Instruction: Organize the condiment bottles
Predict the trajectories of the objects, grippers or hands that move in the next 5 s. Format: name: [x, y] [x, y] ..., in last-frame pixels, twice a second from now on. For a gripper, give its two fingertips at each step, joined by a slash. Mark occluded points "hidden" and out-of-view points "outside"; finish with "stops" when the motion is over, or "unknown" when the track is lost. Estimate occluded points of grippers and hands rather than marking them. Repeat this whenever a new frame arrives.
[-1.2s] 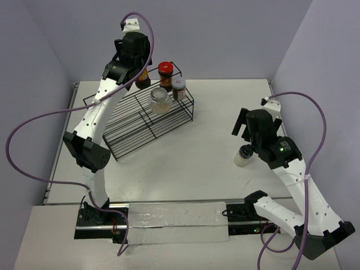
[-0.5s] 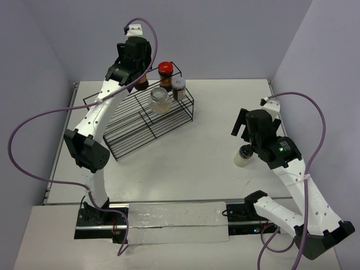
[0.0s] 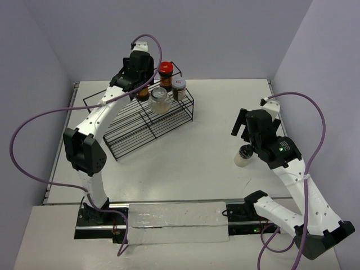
red-lidded sauce jar: [142, 88] [145, 88] [151, 83] stops
black-capped shaker with white powder: [244, 156] [244, 156] [244, 156] [244, 156] [244, 156] [241, 155] [234, 155] [226, 154] [196, 153] [192, 155] [192, 155]
robot's left gripper: [132, 76]/[147, 76] [135, 77]/[150, 76] [142, 74]/[157, 73] [142, 74]/[161, 74] [136, 64]/[158, 63] [125, 58]/[149, 55] [128, 64]/[152, 61] [129, 66]/[153, 63] [125, 70]/[149, 67] [134, 77]/[158, 76] [170, 127]/[192, 131]
robot's right gripper: [238, 126]/[259, 133] [237, 127]/[259, 134] [237, 127]/[259, 134] [237, 129]/[259, 136] [238, 143]/[258, 151] [238, 146]/[256, 155] [236, 148]/[251, 156] [227, 148]/[240, 153] [189, 152]/[202, 151] [188, 141]/[208, 140] [240, 123]/[261, 131]

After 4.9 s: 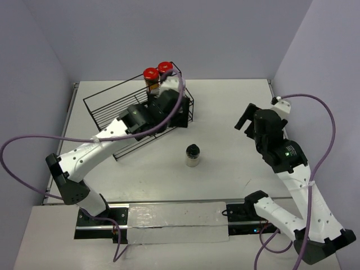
black-capped shaker with white powder: [192, 155] [192, 155] [192, 155] [192, 155] [191, 155] [182, 147] [146, 104] [125, 81] [126, 85] [127, 89] [130, 95]
robot's left gripper: [161, 114]/[183, 117] [178, 143]/[199, 148] [182, 152]/[202, 157] [183, 152]/[200, 156] [185, 150]/[198, 153] [180, 147]/[193, 151] [132, 97]/[148, 95] [113, 74]/[127, 70] [115, 78]/[129, 74] [118, 84]/[132, 81] [122, 92]/[134, 89]
robot's right gripper: [239, 119]/[260, 128] [237, 125]/[257, 133] [236, 128]/[257, 135] [235, 128]/[256, 136] [235, 130]/[255, 137] [234, 130]/[254, 137] [233, 129]/[253, 136] [233, 129]/[253, 136] [232, 131]/[252, 138] stops

